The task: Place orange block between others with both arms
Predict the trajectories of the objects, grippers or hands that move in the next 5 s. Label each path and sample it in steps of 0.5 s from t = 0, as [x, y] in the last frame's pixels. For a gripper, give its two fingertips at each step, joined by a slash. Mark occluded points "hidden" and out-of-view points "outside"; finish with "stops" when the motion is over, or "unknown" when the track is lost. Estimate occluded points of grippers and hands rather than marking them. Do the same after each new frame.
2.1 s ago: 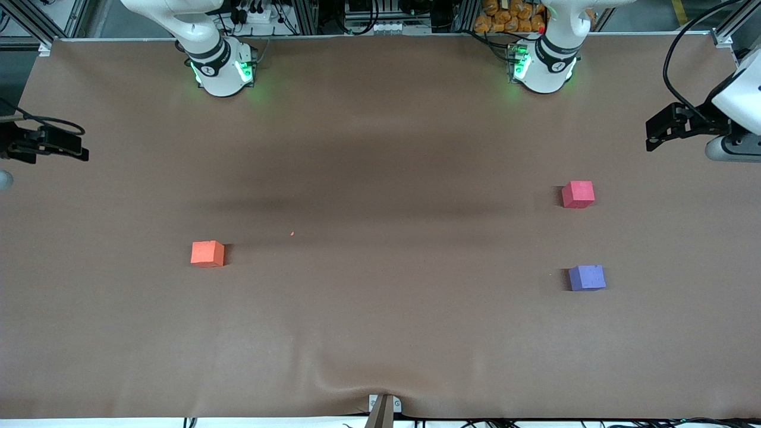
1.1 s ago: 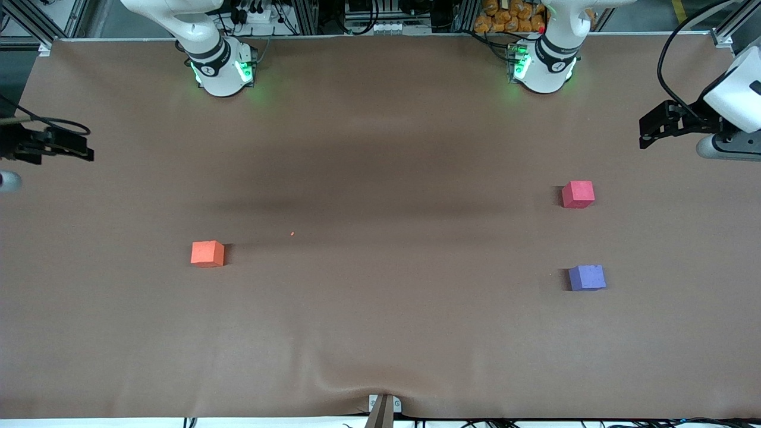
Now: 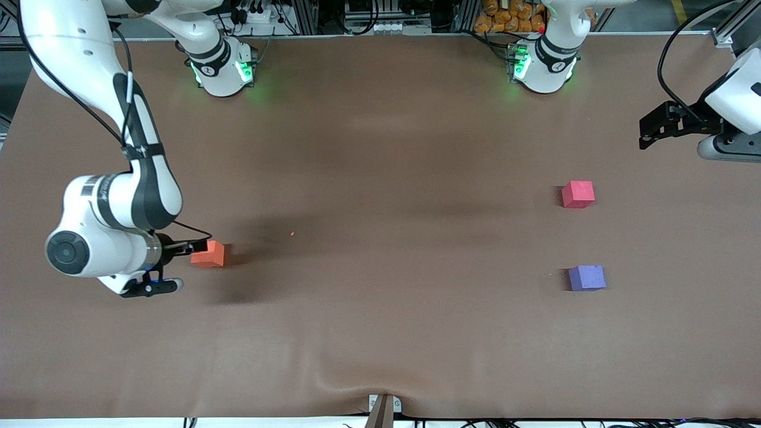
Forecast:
orange block: [207, 253] [207, 253] [207, 253] [223, 253] [257, 252] [291, 251] [341, 228] [369, 217] stops
robot's left gripper: [643, 145]/[698, 149] [642, 146]/[696, 150] [641, 147]/[695, 151] [641, 147]/[695, 151] [641, 147]/[695, 151] [642, 147]/[696, 151] [641, 148]/[694, 151] [640, 148]/[694, 152] [633, 158]/[684, 162] [574, 186]/[617, 192] [454, 212]/[492, 210]
robot's right gripper: [169, 251]/[203, 247] [183, 259]/[214, 255] [188, 256]/[219, 253] [194, 256]/[217, 254] [204, 264]/[222, 261] [275, 254]/[294, 248] [335, 225]/[353, 222] [359, 216]/[377, 212] [357, 218]/[384, 212] [308, 221]/[341, 218] [166, 204]/[204, 208]

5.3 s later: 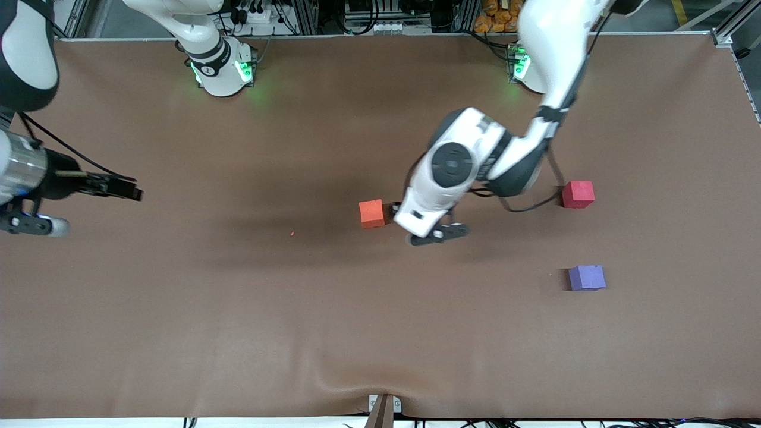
orange block: [372, 214] [372, 214] [372, 214] hidden hidden hidden [547, 220] [557, 222] [573, 227] [580, 230] [580, 231]
robot's left gripper: [401, 216]/[435, 209] [362, 201]/[393, 196] [358, 211]/[388, 206] [363, 218]/[385, 213] [381, 224]/[400, 218] [454, 244]/[473, 236] [518, 231]/[539, 225] [561, 228]/[581, 224] [568, 230]/[587, 228] stops
robot's right gripper: [104, 192]/[143, 197] [51, 184]/[97, 185] [50, 183]/[97, 184] [56, 184]/[103, 183] [57, 184]/[104, 183] [60, 184]/[107, 183] stops

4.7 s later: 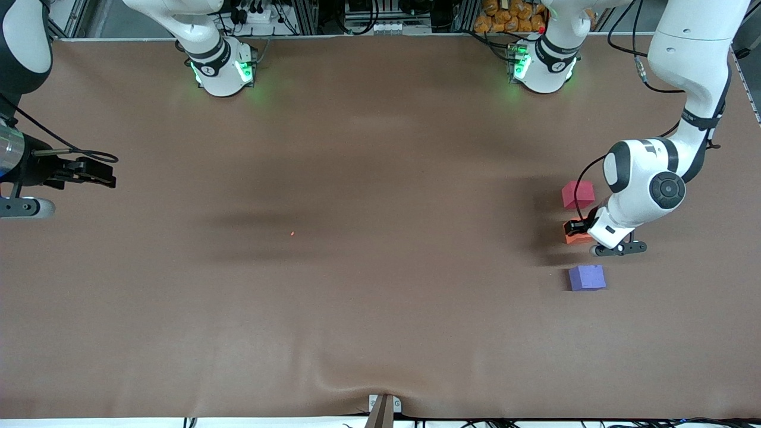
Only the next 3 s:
robot's left gripper: [570, 233]/[589, 231] [569, 237]/[598, 234] [593, 230]/[629, 228] [617, 180]/[662, 179] [635, 164]/[685, 163] [647, 144]/[700, 143] [645, 126]/[700, 128]
robot's right gripper: [65, 185]/[112, 183] [66, 185]/[113, 183] [67, 186]/[115, 184] [69, 187]/[115, 185] [72, 172]/[118, 170] [59, 148]/[107, 146] [61, 137]/[109, 135]

